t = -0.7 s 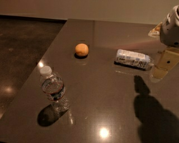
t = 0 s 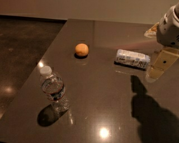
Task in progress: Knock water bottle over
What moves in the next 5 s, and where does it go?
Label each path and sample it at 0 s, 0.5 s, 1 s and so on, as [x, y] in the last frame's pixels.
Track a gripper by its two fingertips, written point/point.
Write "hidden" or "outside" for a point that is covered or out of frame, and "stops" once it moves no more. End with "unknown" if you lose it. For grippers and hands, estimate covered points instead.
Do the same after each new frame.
clear water bottle with red-edged label: [55, 89] [55, 89] [55, 89] [55, 89] [55, 89] [55, 89] [55, 89] [55, 89] [55, 89] [54, 90] [62, 87]
robot gripper with yellow fingers: [145, 35]/[150, 81] [132, 40]/[138, 86] [123, 44]/[130, 92] [117, 48]/[123, 98] [110, 52]/[117, 104] [94, 53]/[100, 109] [79, 54]/[83, 113] [65, 56]/[67, 115] [54, 61]/[54, 113] [45, 68]/[42, 107] [54, 67]/[50, 96]

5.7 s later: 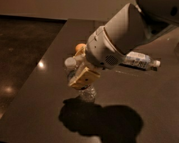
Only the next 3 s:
clear water bottle with red-edged label: [80, 80] [94, 84] [107, 87] [105, 90] [102, 91] [101, 93] [98, 92]
robot gripper with yellow fingers: [72, 60]/[69, 86] [81, 68]/[81, 91] [91, 75]/[93, 96] [87, 80]/[90, 101] [83, 84]/[87, 106] [82, 83]/[89, 112] [80, 72]/[96, 122]

